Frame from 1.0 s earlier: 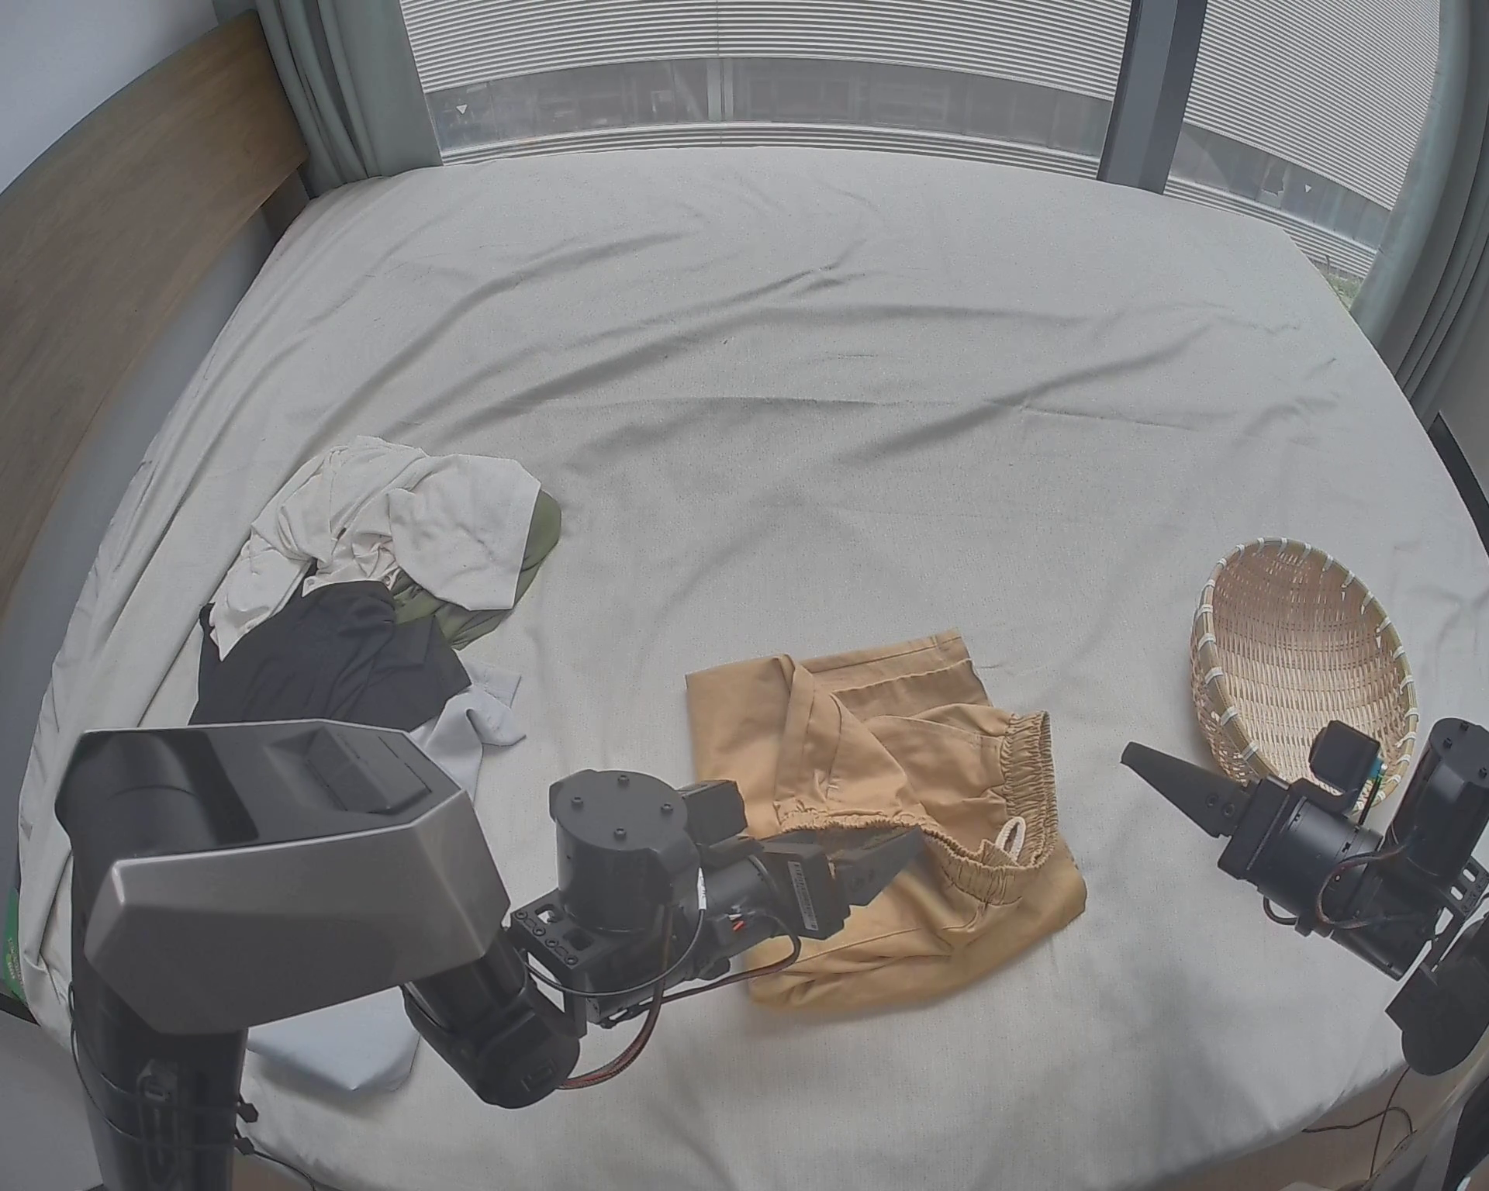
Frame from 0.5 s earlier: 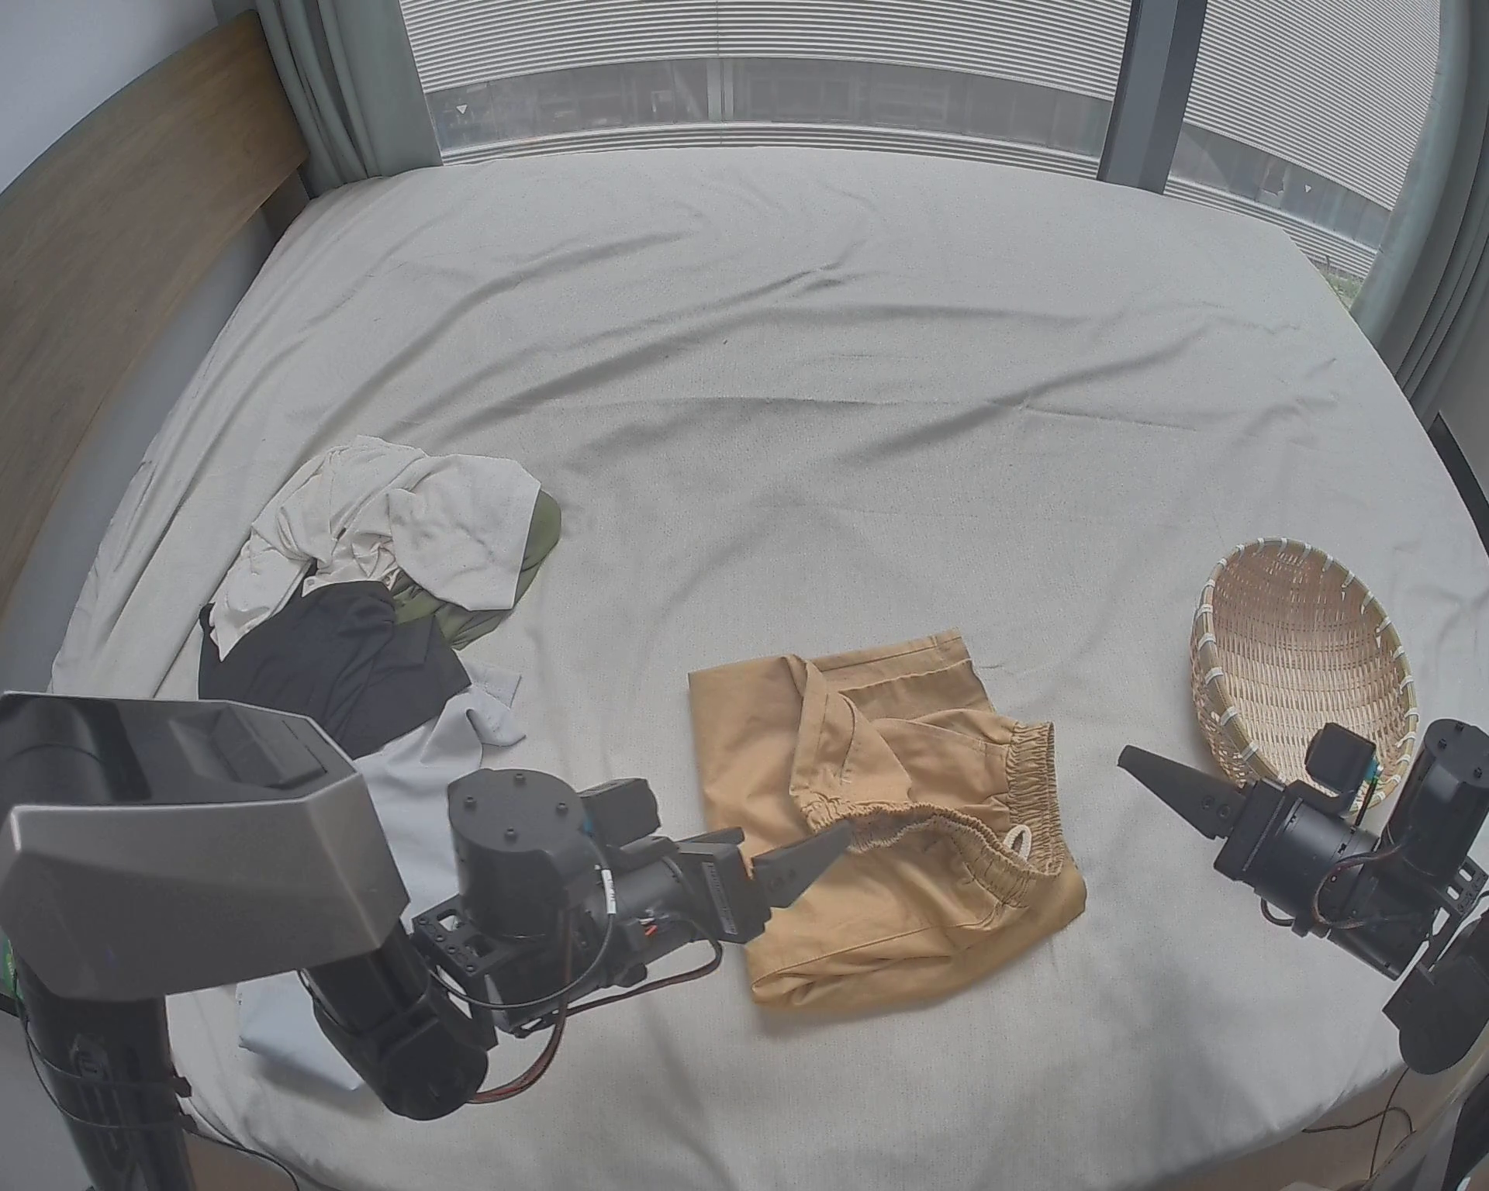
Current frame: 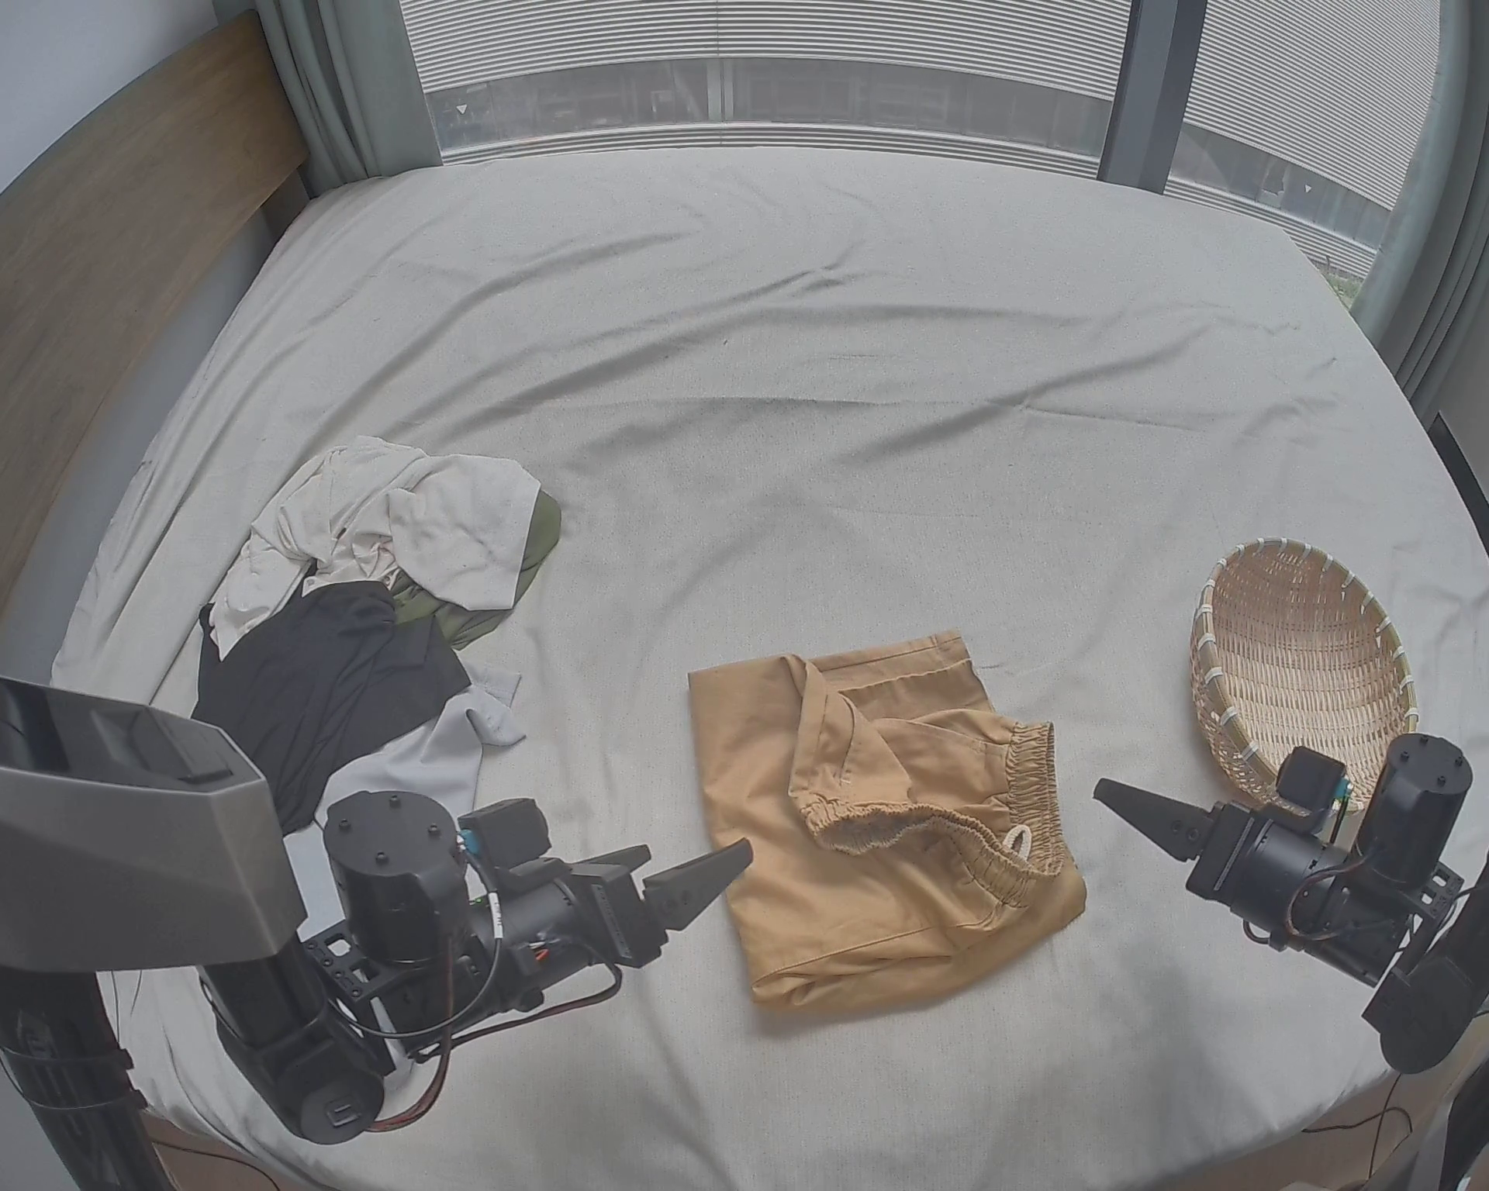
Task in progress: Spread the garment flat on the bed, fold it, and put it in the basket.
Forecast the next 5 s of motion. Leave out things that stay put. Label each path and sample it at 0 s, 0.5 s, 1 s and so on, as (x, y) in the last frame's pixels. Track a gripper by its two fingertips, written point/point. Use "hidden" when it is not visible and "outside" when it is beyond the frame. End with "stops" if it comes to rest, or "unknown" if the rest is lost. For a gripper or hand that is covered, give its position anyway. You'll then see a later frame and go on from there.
tan shorts: (879, 823) (879, 823) (879, 823) (880, 823) (882, 821) (881, 821) (880, 821) (877, 820) (870, 818) (875, 793) (910, 716)
robot's left gripper: (639, 849)/(736, 849) (531, 875)/(613, 871) (480, 875)/(553, 868) (465, 868)/(537, 861) (472, 876)/(544, 867) (484, 888)/(558, 882) (495, 894)/(570, 892) (493, 903)/(569, 901) (498, 856)/(585, 889) (491, 823)/(578, 860) (493, 833)/(582, 884)
robot's right gripper: (1102, 786)/(1153, 808) (990, 846)/(1050, 849) (857, 848)/(921, 840) (836, 802)/(909, 805) (943, 720)/(1016, 744) (1013, 796)/(1091, 809) (1028, 882)/(1105, 896) (944, 851)/(1020, 871) (967, 854)/(979, 857) (953, 800)/(965, 802) (992, 650)/(1001, 652)

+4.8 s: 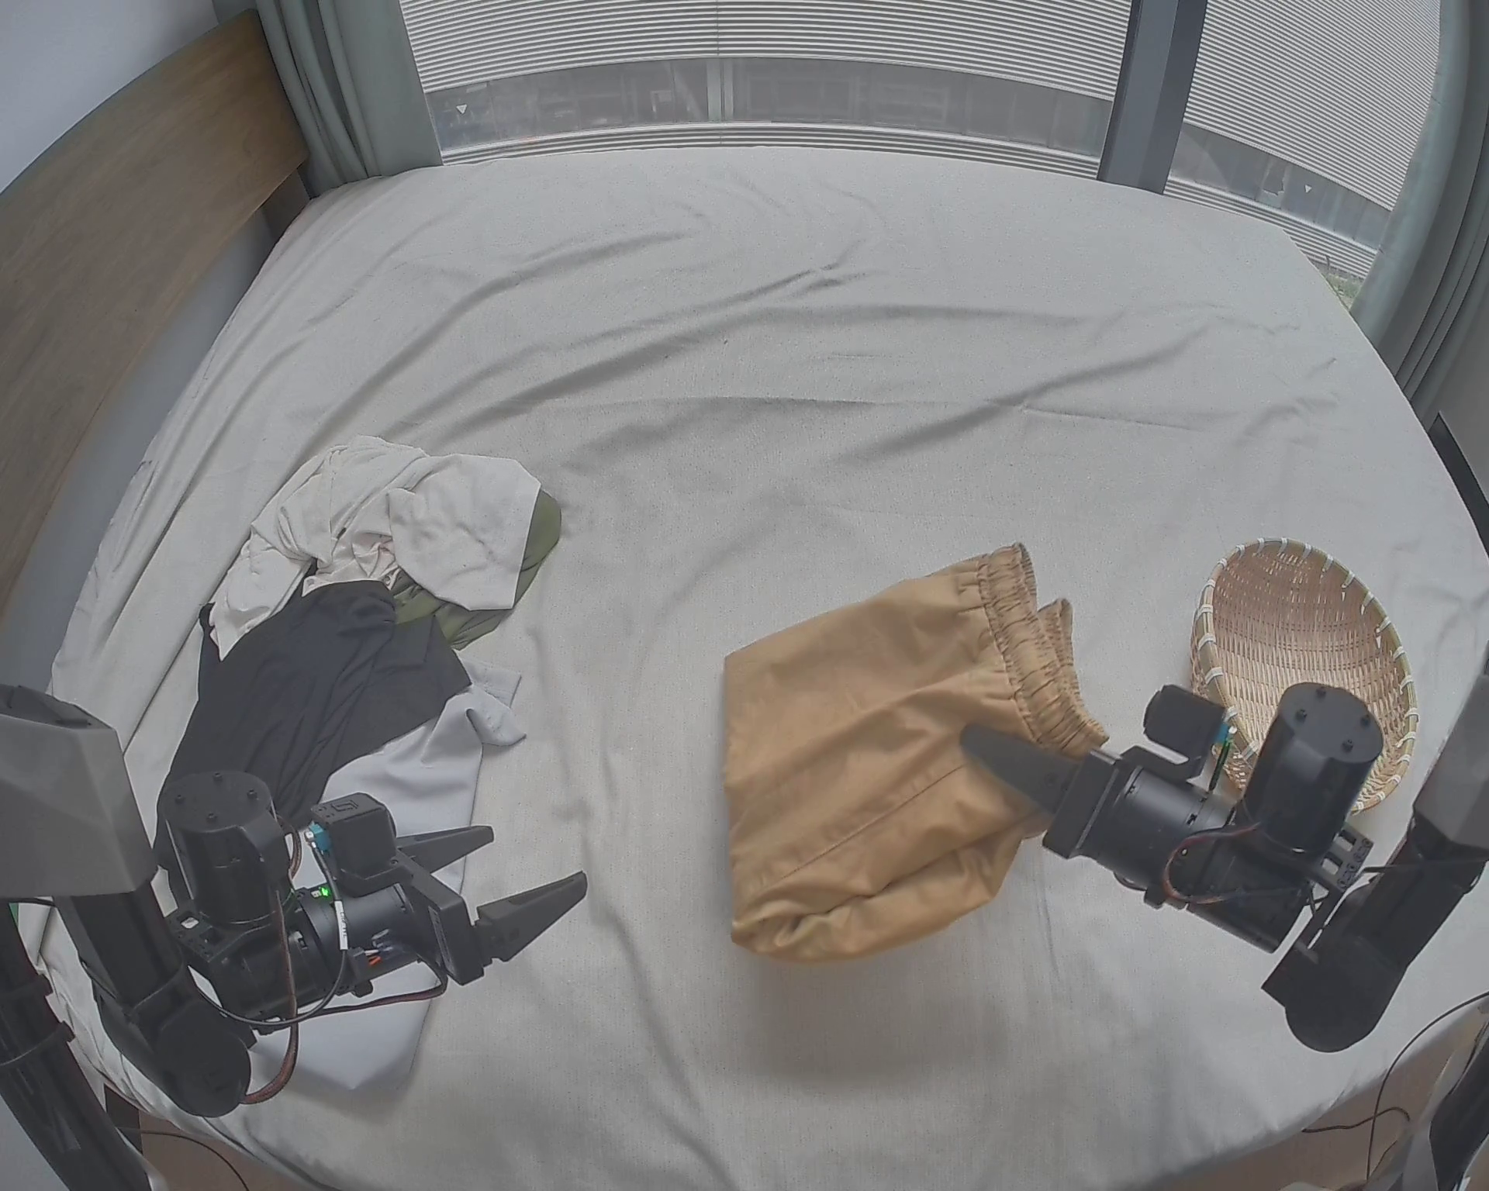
tan shorts: (896, 758) (931, 654) (1088, 560) (1250, 544) (1326, 574) (1316, 636) (1322, 709) stops
robot's left gripper: (491, 832)/(580, 881) (495, 834)/(585, 885) (504, 841)/(594, 894) (509, 848)/(600, 902) (510, 849)/(600, 902) (510, 847)/(600, 901) (507, 839)/(598, 894) (466, 746)/(561, 804) (303, 830)/(386, 921) (200, 1026)/(283, 1125) (66, 988)/(159, 1041)
robot's right gripper: (975, 714)/(985, 716) (1013, 568)/(1020, 571) (1193, 451)/(1200, 458) (1344, 486)/(1350, 493) (1393, 531)/(1400, 538) (1365, 577)/(1405, 605) (1389, 599)/(1435, 630) (1275, 711)/(1316, 681) (1328, 937)/(1358, 841) (1387, 983)/(1446, 917) (1424, 967)/outside

